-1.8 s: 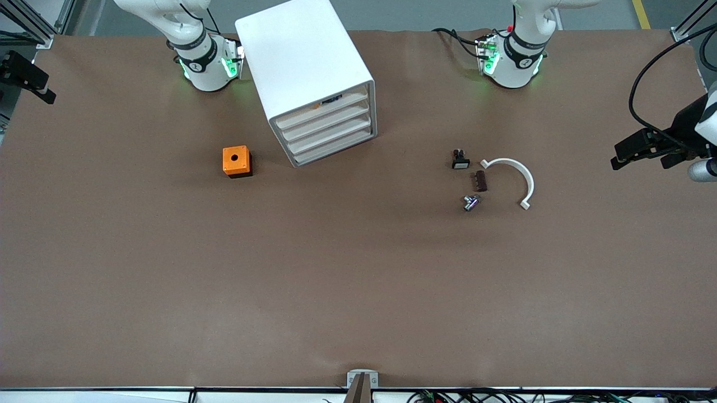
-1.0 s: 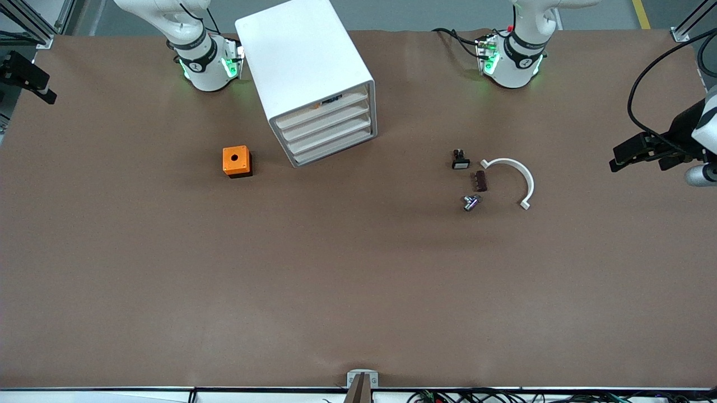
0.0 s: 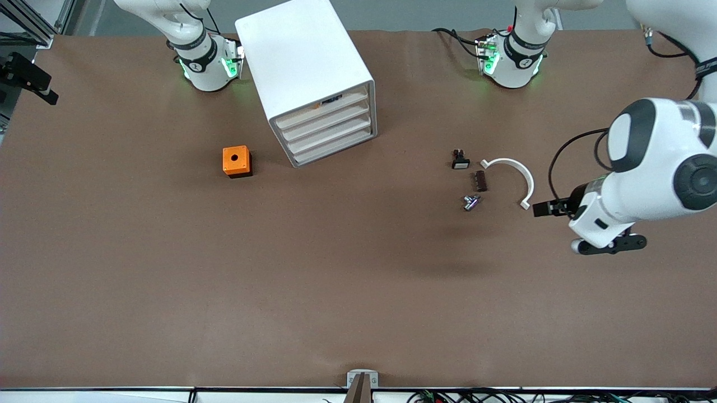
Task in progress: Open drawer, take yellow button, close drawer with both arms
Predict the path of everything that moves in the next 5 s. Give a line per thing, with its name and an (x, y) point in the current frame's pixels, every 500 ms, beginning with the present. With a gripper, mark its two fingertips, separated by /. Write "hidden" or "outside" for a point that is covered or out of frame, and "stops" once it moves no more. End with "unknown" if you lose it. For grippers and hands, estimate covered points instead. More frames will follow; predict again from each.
robot's left gripper: (537, 212)/(575, 207) (495, 208)/(530, 196) (449, 186)/(478, 166) (415, 179)/(437, 153) (391, 176)/(404, 146) (383, 163)/(390, 134) (375, 144)/(378, 119) (367, 125)/(368, 111) (357, 111)/(358, 99) (351, 98)/(352, 87) (351, 94)/(351, 91)
robot's right gripper: (6, 99)/(55, 101) (7, 99)/(55, 101) (7, 99)/(55, 101) (7, 99)/(56, 101) (7, 100)/(56, 102) (25, 117)/(71, 118) (52, 147)/(93, 149) (50, 153)/(91, 156) (52, 152)/(93, 158) (80, 148)/(114, 163) (86, 147)/(120, 162)

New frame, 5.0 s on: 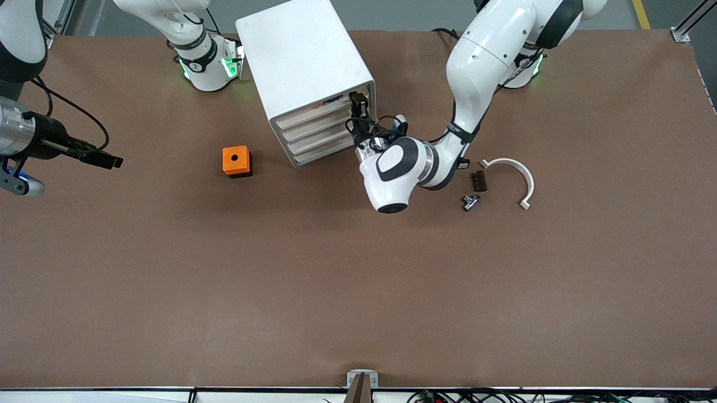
white top drawer: (309, 76) (312, 82) (320, 102) (326, 115) (329, 121) stops
yellow button with black body: hidden hidden (341, 121) (344, 128) (346, 136) stops
robot's left gripper: (351, 94)/(352, 91) (353, 97)/(353, 94) (361, 114)/(362, 111) (368, 131)/(369, 127) (368, 136)/(368, 131) (371, 145)/(371, 138) (372, 159)/(377, 135) (379, 172)/(393, 145) (401, 199)/(422, 174) (417, 232)/(440, 211) (409, 235)/(435, 216)
robot's right gripper: (86, 147)/(120, 162) (87, 146)/(120, 162) (89, 146)/(123, 162) (106, 145)/(139, 161) (184, 129)/(215, 151) (234, 111)/(260, 138) (302, 102)/(322, 131) (330, 115)/(348, 141) (334, 119)/(352, 145) stops

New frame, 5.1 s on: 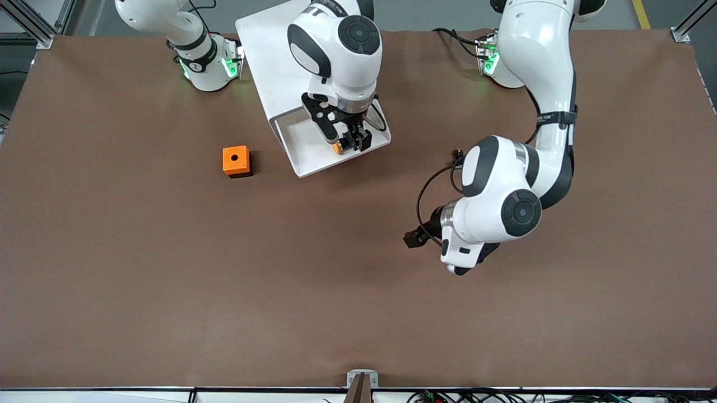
white top drawer: (330, 127) (330, 127) (330, 127) (330, 127) (330, 127) (330, 127) (330, 127) (330, 127) (325, 115) (319, 101) (316, 93)
yellow button with black body: (347, 141) (348, 141) (350, 141) (289, 169) (228, 197) (176, 220) (151, 228) (126, 235) stops
robot's left gripper: (408, 236)/(435, 217) (402, 236)/(432, 219) (392, 226)/(423, 211) (385, 216)/(417, 202) (372, 207)/(405, 195) (354, 190)/(387, 181) (342, 178)/(375, 171) (338, 170)/(370, 164) (327, 158)/(360, 153) (319, 146)/(351, 143) (312, 139)/(344, 136)
robot's right gripper: (339, 121)/(357, 147) (349, 128)/(359, 142) (351, 131)/(359, 142) (319, 142)/(329, 153) (238, 180)/(251, 189) (166, 203)/(179, 209) (131, 214)/(145, 218) (119, 227)/(132, 229) stops

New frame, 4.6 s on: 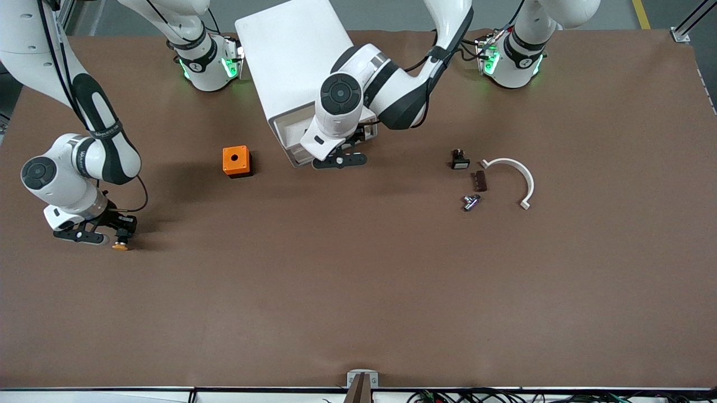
white top drawer: (318, 98) (316, 92) (313, 86) (310, 80) stops
robot's left gripper: (316, 143)/(348, 141) (311, 137)/(343, 135) (311, 132)/(342, 130) (312, 127)/(343, 125) (312, 124)/(343, 122) (316, 131)/(348, 128) (358, 157)/(391, 149) (410, 175)/(444, 163) (431, 185)/(465, 171) (470, 184)/(506, 177) (544, 153)/(584, 150)
robot's right gripper: (118, 228)/(130, 230) (111, 227)/(132, 230) (99, 224)/(130, 227) (69, 211)/(105, 214) (47, 196)/(87, 198) (31, 190)/(75, 191) (30, 189)/(74, 190) (16, 187)/(62, 188) outside/(48, 160) (7, 135)/(54, 136) (10, 130)/(57, 130)

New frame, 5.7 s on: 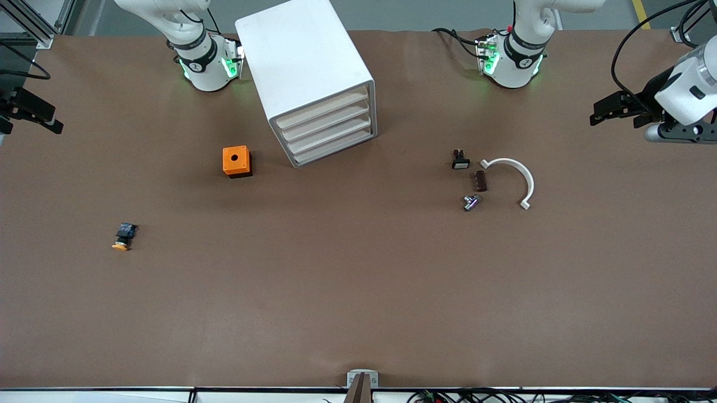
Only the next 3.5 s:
robot's left gripper: (592, 122)/(632, 124) (592, 126)/(636, 127) (611, 138)/(659, 139) (618, 140)/(667, 141) (608, 143)/(658, 145) (610, 153)/(659, 154) (618, 147)/(667, 148) (616, 144)/(665, 145)

